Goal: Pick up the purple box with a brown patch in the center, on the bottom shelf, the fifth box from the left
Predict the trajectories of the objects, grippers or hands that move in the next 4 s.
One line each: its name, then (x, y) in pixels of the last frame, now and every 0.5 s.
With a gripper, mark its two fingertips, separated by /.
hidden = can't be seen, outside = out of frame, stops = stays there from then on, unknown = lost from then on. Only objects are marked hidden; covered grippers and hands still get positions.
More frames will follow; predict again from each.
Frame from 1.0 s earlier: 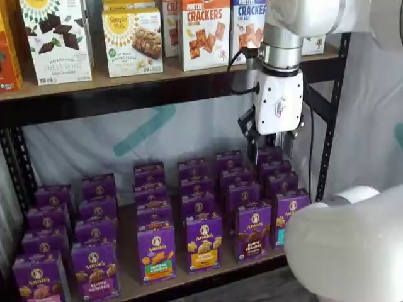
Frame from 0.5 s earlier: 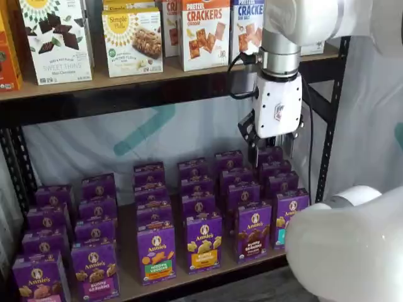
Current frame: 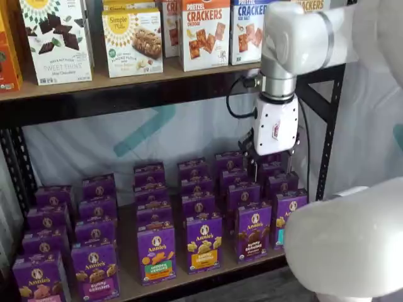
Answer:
white two-finger gripper: (256, 182)/(289, 174) (253, 198)/(284, 191) (251, 209)/(280, 202) (251, 222)/(280, 215) (249, 228)/(276, 221) (248, 226)/(274, 219) (246, 222)/(271, 215) (245, 216)/(269, 210) (246, 213)/(269, 207)

